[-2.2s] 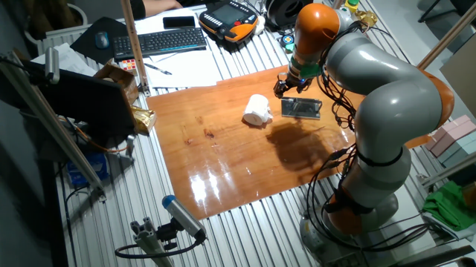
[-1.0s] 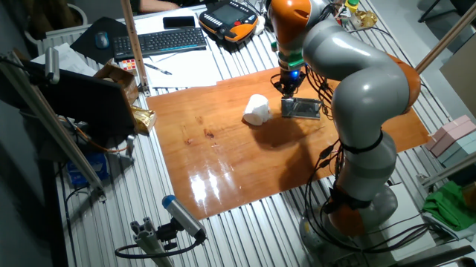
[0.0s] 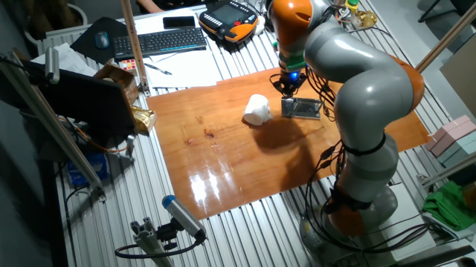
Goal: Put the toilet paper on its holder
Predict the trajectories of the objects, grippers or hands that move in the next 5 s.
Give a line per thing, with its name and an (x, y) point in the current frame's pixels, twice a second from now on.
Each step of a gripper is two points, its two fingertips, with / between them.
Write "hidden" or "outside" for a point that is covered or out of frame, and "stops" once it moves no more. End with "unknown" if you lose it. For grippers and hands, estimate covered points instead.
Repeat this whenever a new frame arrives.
robot gripper: (287, 99)/(290, 98) (288, 98)/(291, 98) (286, 97)/(291, 98) (275, 96)/(287, 97) (255, 98)/(274, 101) (249, 103)/(270, 105) (248, 105)/(268, 108) (247, 108)/(267, 111) (248, 110)/(268, 112) (249, 108)/(266, 111) (253, 104)/(269, 108)

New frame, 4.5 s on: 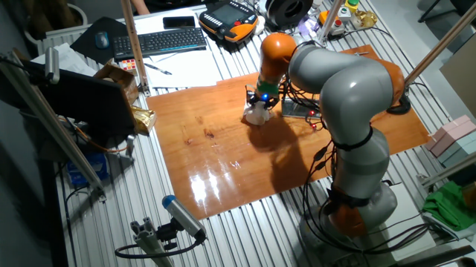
white toilet paper roll: (257, 109) (261, 105) (265, 102) (266, 102) (267, 102) (271, 103) (274, 103) (280, 103) (284, 103) (288, 103) (293, 104)
robot gripper: (249, 108)/(266, 111) (253, 104)/(269, 108) (256, 100)/(272, 106) (259, 96)/(273, 105) (263, 95)/(275, 106) (268, 95)/(278, 108) (273, 94)/(281, 108) (278, 94)/(285, 108) (284, 94)/(288, 108) (289, 93)/(292, 108) (294, 94)/(295, 108)

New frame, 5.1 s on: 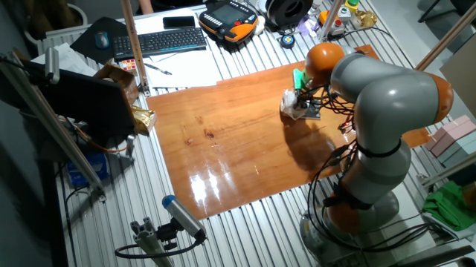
white toilet paper roll: (294, 105) (295, 105) (295, 105) (295, 105) (296, 104) (303, 104) (306, 104) stops
robot gripper: (295, 94)/(296, 108) (295, 95)/(297, 109) (295, 94)/(297, 108) (295, 94)/(297, 108) (296, 94)/(299, 108) (303, 94)/(305, 108) (308, 95)/(310, 109) (310, 94)/(312, 110) (309, 93)/(310, 108) (306, 91)/(307, 104) (299, 90)/(300, 103)

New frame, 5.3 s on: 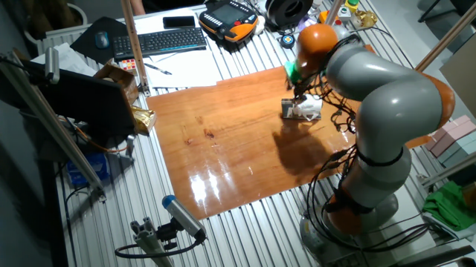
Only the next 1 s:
robot gripper: (293, 90)/(295, 105) (281, 99)/(286, 114) (270, 100)/(277, 114)

